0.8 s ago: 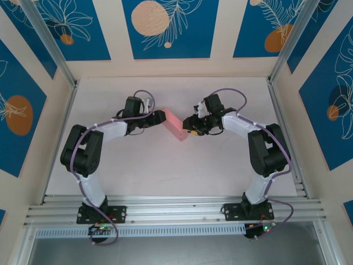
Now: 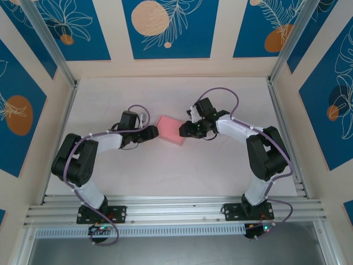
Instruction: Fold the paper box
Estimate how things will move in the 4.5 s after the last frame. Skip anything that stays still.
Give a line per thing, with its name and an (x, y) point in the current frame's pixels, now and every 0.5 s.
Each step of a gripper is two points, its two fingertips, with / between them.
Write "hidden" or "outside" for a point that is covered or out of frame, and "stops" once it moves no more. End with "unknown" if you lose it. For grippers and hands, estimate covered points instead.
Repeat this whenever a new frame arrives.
pink paper box: (171, 130) (169, 131) (169, 129) (172, 126) (174, 123) (176, 120) stops
robot's left gripper: (151, 135)/(158, 133) (147, 128)/(157, 126) (154, 130)/(162, 128) (160, 126)/(167, 123) (140, 118)/(155, 113) (104, 128)/(125, 127) (103, 131)/(122, 131) (107, 126)/(126, 128) stops
robot's right gripper: (180, 134)/(186, 135) (180, 133)/(191, 136) (176, 130)/(185, 133) (180, 115)/(189, 119) (190, 114)/(203, 117) (221, 121)/(241, 125) (226, 123)/(246, 124) (225, 119)/(245, 120) (223, 123)/(241, 123) (222, 125)/(239, 124)

